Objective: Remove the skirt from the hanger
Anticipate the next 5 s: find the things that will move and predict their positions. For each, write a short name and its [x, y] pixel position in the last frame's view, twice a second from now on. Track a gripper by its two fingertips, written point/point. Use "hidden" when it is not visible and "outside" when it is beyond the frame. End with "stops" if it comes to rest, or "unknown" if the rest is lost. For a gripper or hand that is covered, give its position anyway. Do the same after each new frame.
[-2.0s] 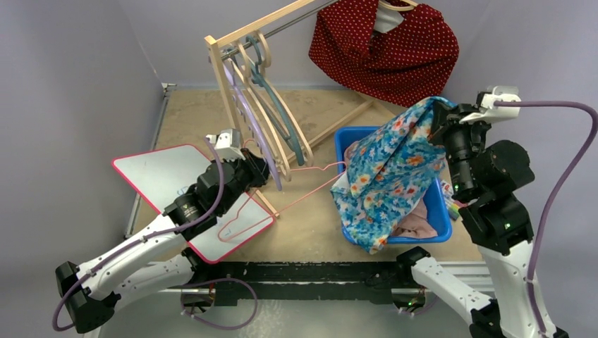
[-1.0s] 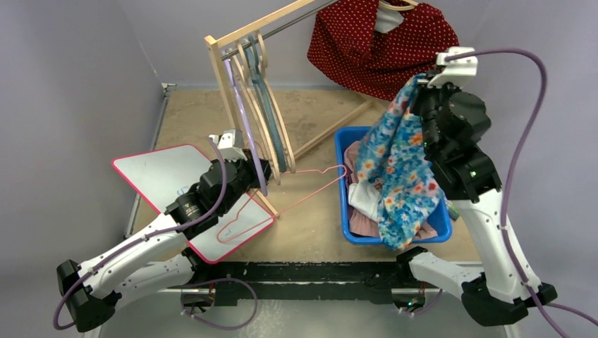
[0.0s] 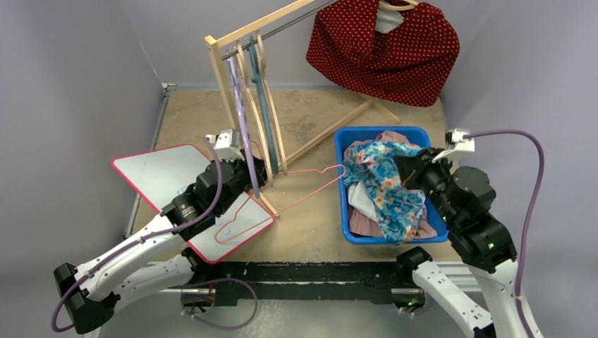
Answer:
robot's right gripper: [396, 154]/[396, 154] [393, 170]/[393, 170] [374, 180]/[375, 180] [369, 175]/[374, 179] [377, 160]/[390, 169] [352, 148]/[364, 154] [353, 173]/[363, 180] [367, 165]/[387, 178] [380, 191]/[400, 208] [368, 201]/[386, 220] [388, 174]/[407, 185]

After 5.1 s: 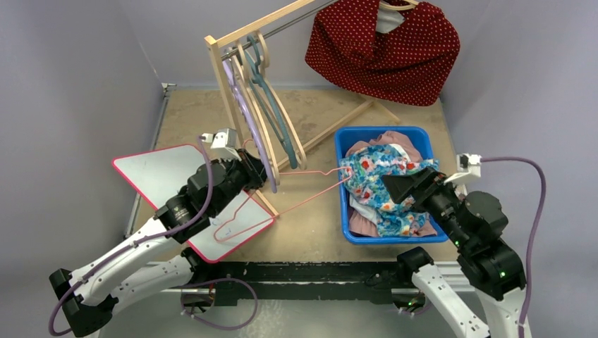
pink wire hanger: [273, 194] [281, 194] [289, 193] [297, 187] [313, 165] [335, 133] [346, 93] [345, 61] [332, 59] [319, 56] [310, 55]
purple plastic hanger: [249, 125] [252, 126] [254, 124] [252, 117] [247, 106] [242, 102] [242, 102] [246, 107] [249, 112] [252, 118] [252, 120]
grey-blue plastic hanger: [272, 106] [273, 105] [274, 104] [276, 98] [271, 88] [263, 85] [264, 86] [267, 91] [268, 97] [269, 103] [270, 105]
wooden coat hanger: [258, 117] [261, 115] [265, 113] [266, 107] [260, 98] [252, 96] [253, 97] [257, 101] [259, 106] [260, 112] [261, 114]
wooden coat hanger: [278, 105] [279, 104] [280, 103] [282, 98] [279, 89] [273, 87] [273, 88] [276, 92] [276, 97] [276, 102] [277, 103]
robot's left gripper: [272, 161]/[273, 161] [281, 161]/[282, 161] [287, 163]/[288, 163] [283, 163]/[290, 165] [271, 160]/[293, 164] [264, 161]/[288, 164] [256, 160]/[280, 162] stops
robot's right gripper: [382, 174]/[402, 179] [347, 187]/[363, 180] [344, 194]/[352, 187] [349, 190]/[349, 190] [359, 186]/[359, 186] [381, 161]/[381, 161] [392, 124]/[392, 124] [382, 101]/[382, 101] [368, 100]/[368, 100] [359, 102]/[359, 102] [356, 100]/[356, 100]

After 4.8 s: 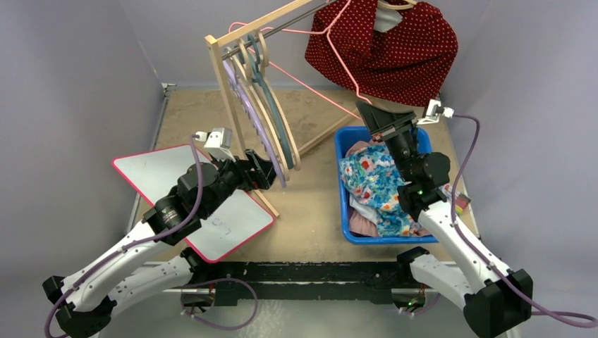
pink wire hanger: [311, 55] [309, 56] [307, 57] [305, 58] [295, 72] [286, 85] [280, 95] [280, 97] [280, 99] stops
purple plastic hanger: [253, 121] [251, 119] [250, 116] [248, 114] [249, 113] [247, 109] [245, 106] [247, 107] [248, 108] stops
grey-blue plastic hanger: [270, 106] [271, 104] [271, 101] [272, 98] [273, 94] [270, 91] [268, 89] [268, 89] [268, 90] [269, 93] [270, 95]
wooden coat hanger: [261, 115] [260, 112] [260, 110] [260, 107] [261, 106] [258, 102] [256, 99] [257, 100] [258, 101] stops
wooden coat hanger: [277, 105] [277, 101] [277, 98] [277, 94] [275, 93] [269, 92] stops
robot's left gripper: [254, 161]/[280, 163] [254, 161]/[280, 163] [254, 161]/[280, 163] [254, 161]/[279, 163] [255, 162]/[281, 163] [256, 162]/[281, 163] [257, 162]/[283, 164] [256, 162]/[282, 164] [259, 163]/[284, 166] [274, 177]/[294, 180] [274, 179]/[293, 183]
robot's right gripper: [358, 101]/[358, 101] [356, 96]/[356, 96] [355, 90]/[355, 91] [347, 98]/[347, 98] [336, 114]/[336, 114] [327, 122]/[327, 122] [332, 126]/[337, 120] [374, 141]/[393, 139] [388, 93]/[416, 100] [428, 9]/[463, 7] [422, 12]/[449, 5]

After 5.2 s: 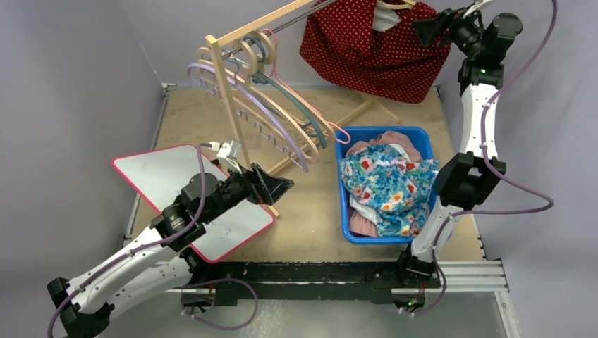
red polka-dot skirt: [377, 49] [371, 50] [365, 52] [360, 54] [355, 54] [349, 55] [352, 58] [355, 62] [352, 62] [343, 69] [344, 82]
wooden skirt hanger: [392, 3] [388, 4] [384, 6] [378, 7] [371, 8] [364, 9] [365, 10] [369, 11] [373, 11] [359, 12] [340, 29]
robot's right gripper: [414, 22]/[437, 13] [399, 50]/[416, 44] [404, 36]/[412, 33] [382, 42]/[387, 39] [371, 47]/[373, 46] [375, 40]/[374, 41] [374, 45]/[374, 46] [377, 51]/[395, 50] [380, 54]/[394, 51] [377, 37]/[384, 37] [384, 29]/[384, 29]

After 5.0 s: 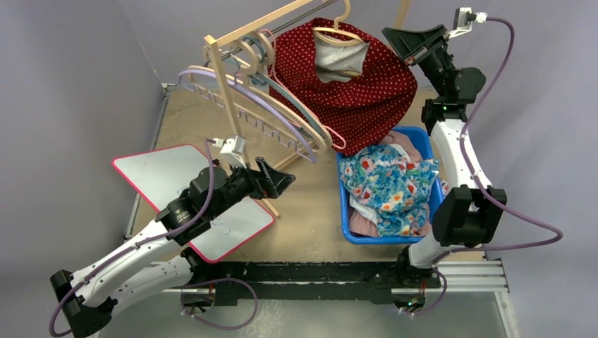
red polka-dot skirt: [344, 83] [337, 76] [337, 77] [337, 78] [333, 77] [328, 76] [325, 74] [326, 77] [330, 82] [330, 121] [320, 166]
wooden skirt hanger: [338, 30] [335, 26] [335, 27] [335, 28] [334, 27] [337, 27] [345, 23] [354, 27] [364, 36] [345, 76] [321, 133]
robot's right gripper: [384, 29]/[384, 29] [380, 48]/[391, 44] [379, 60]/[395, 47] [374, 72]/[386, 60] [367, 83]/[375, 74] [365, 86]/[368, 83] [365, 84]/[366, 83] [375, 76]/[372, 77] [373, 101]/[371, 101] [361, 133]/[362, 133] [347, 192]/[348, 190]

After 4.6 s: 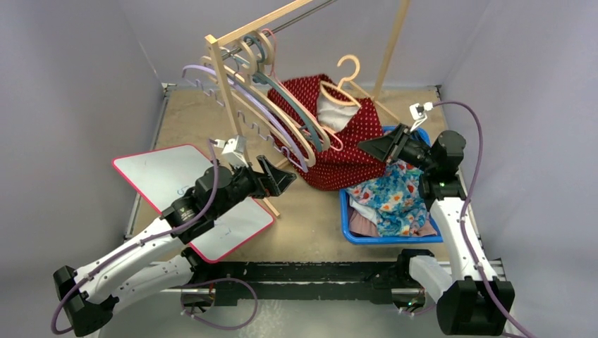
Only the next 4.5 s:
pink wire hanger: [282, 106] [282, 106] [282, 106] [288, 105] [282, 106] [271, 100] stops
red polka-dot skirt: [330, 133] [317, 175] [316, 186] [320, 191] [323, 194] [320, 198] [313, 197] stops
wooden skirt hanger: [341, 87] [316, 145] [310, 160] [315, 162] [320, 163] [314, 164] [305, 161] stops
purple plastic hanger: [247, 112] [249, 111] [252, 110] [257, 107] [247, 107] [233, 99] [237, 99] stops
grey-blue plastic hanger: [270, 98] [270, 97] [271, 96] [276, 97] [266, 96] [255, 90] stops
wooden coat hanger: [257, 107] [258, 107] [260, 105] [266, 103] [255, 101] [242, 93] [246, 94] stops
wooden coat hanger: [274, 97] [274, 97] [275, 96] [280, 97] [272, 99] [260, 93] stops
robot's left gripper: [273, 176]/[294, 175] [280, 172]/[297, 170] [287, 162]/[299, 163] [302, 155]/[313, 156] [289, 159]/[302, 159] [261, 153]/[275, 152] [279, 155]/[296, 155] [298, 157]/[307, 158] [297, 154]/[304, 154] [303, 150]/[311, 150]
robot's right gripper: [358, 144]/[360, 143] [345, 199]/[347, 198] [341, 208]/[343, 206] [347, 209]/[350, 207] [356, 208]/[359, 206] [351, 217]/[354, 214] [342, 203]/[344, 201] stops

